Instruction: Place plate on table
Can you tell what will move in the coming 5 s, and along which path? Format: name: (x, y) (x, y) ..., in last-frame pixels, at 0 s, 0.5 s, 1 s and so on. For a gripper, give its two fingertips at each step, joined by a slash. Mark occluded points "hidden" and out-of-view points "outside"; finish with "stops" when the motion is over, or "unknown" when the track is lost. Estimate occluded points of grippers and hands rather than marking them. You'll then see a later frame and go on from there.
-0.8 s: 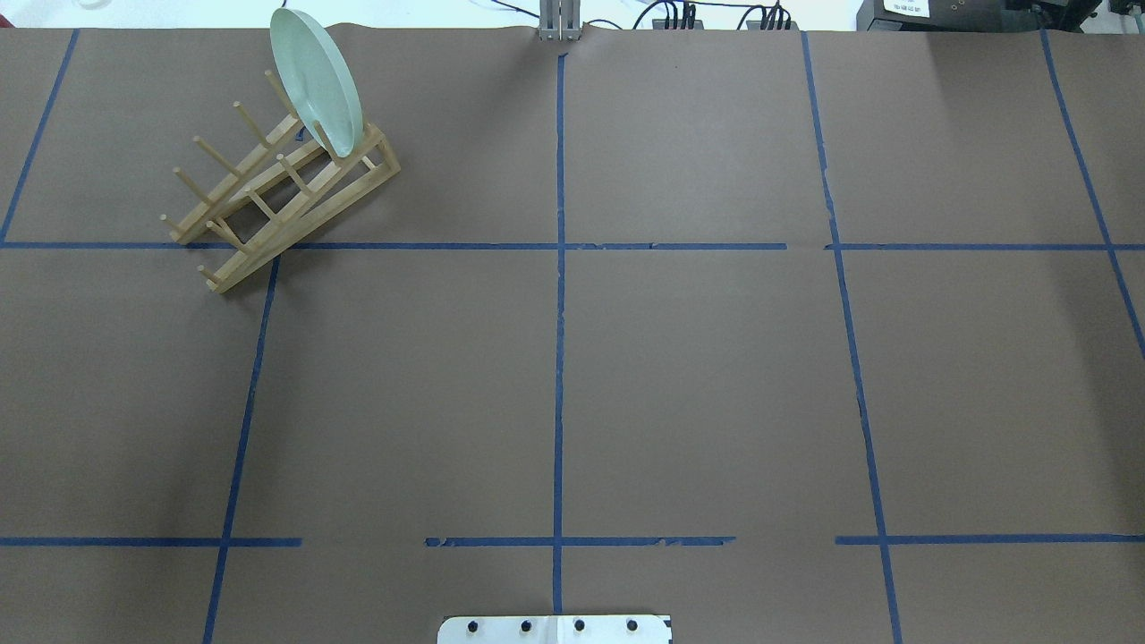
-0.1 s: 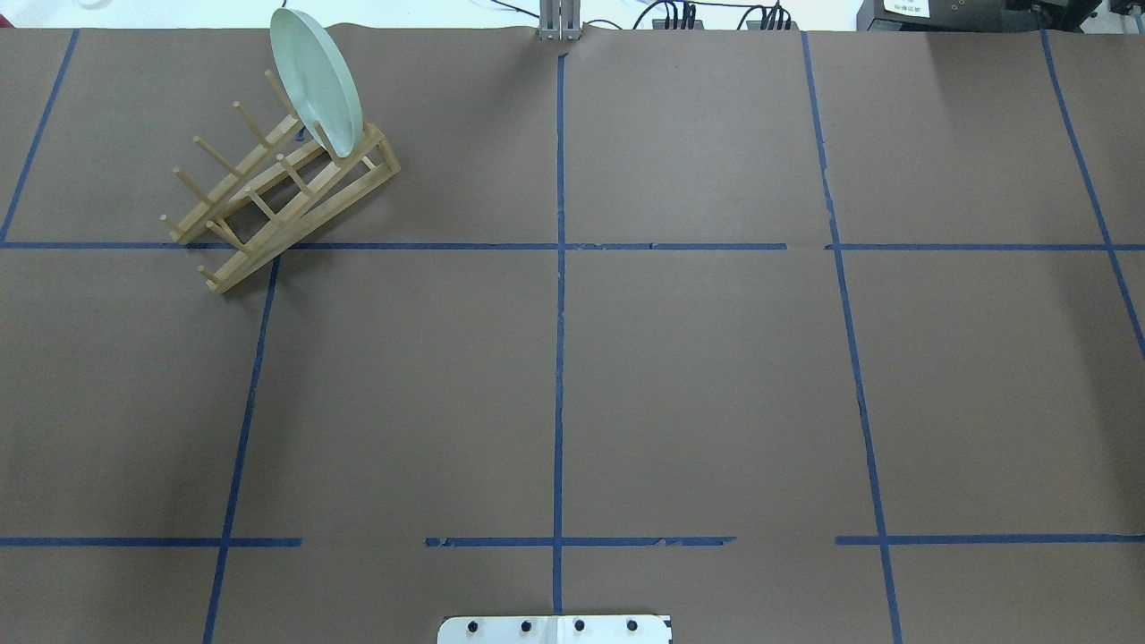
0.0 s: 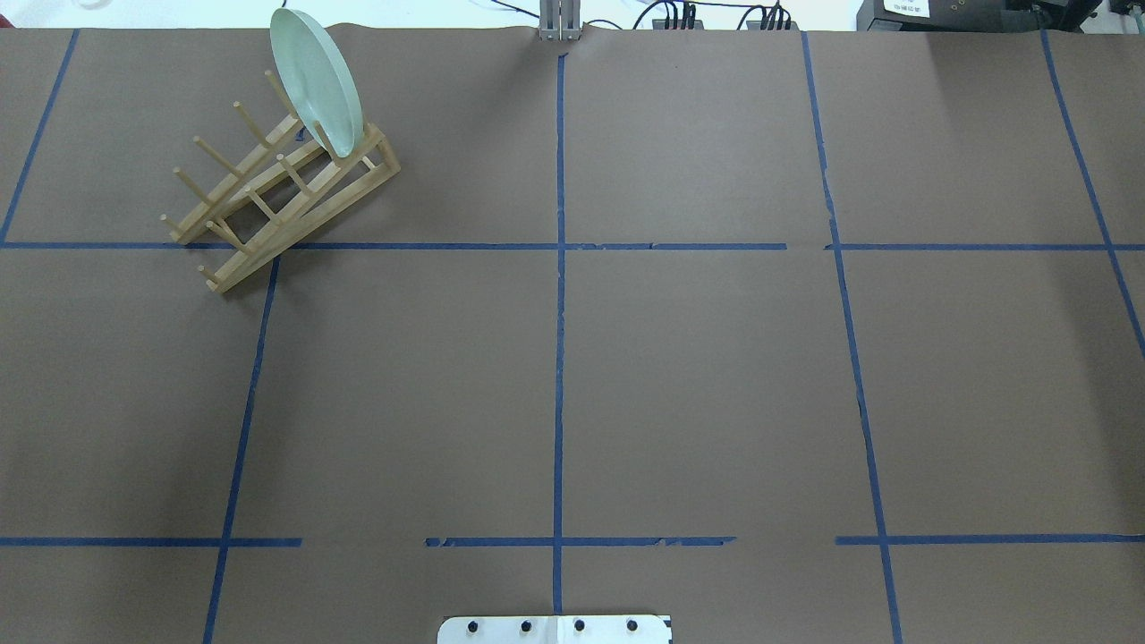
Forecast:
pale green plate: (317, 82) (317, 82) (317, 82) (317, 82) (317, 82) (317, 82) (317, 82) (342, 111) (368, 141) (386, 214) (393, 328)
black robot gripper: outside outside outside outside outside (303, 45)/(322, 6) (306, 29)/(320, 19) (343, 53)/(356, 44) (380, 77)/(393, 68) (417, 156)/(428, 149) (444, 282)/(454, 283)

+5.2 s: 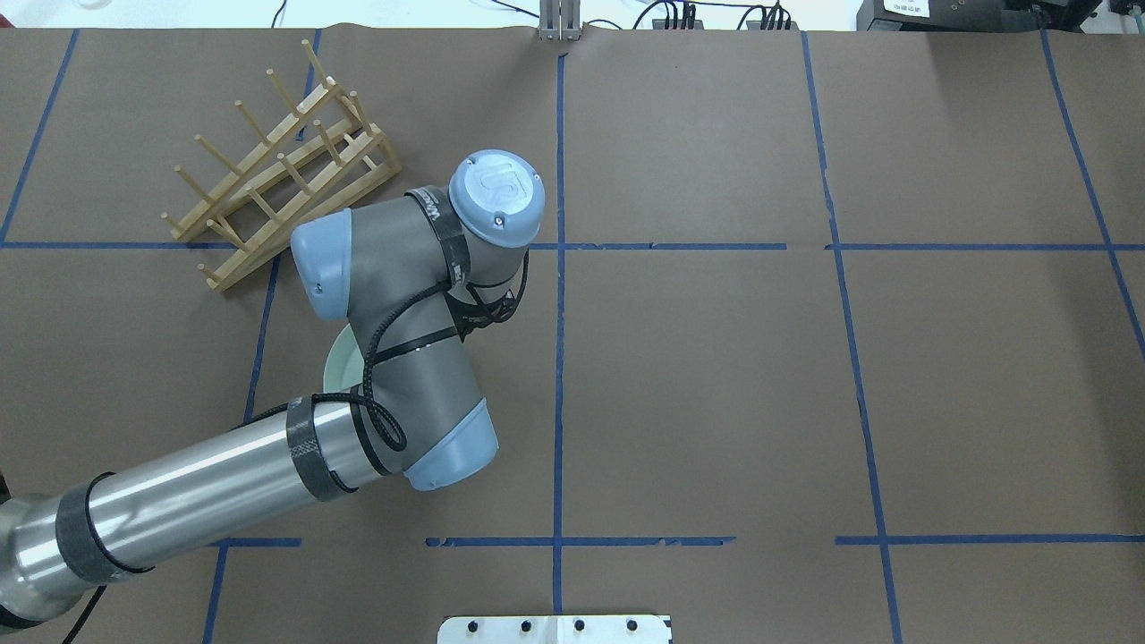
black robot gripper: (454, 333)/(463, 338) (427, 292)/(472, 302) (320, 186)/(408, 170) outside outside outside outside outside outside outside outside

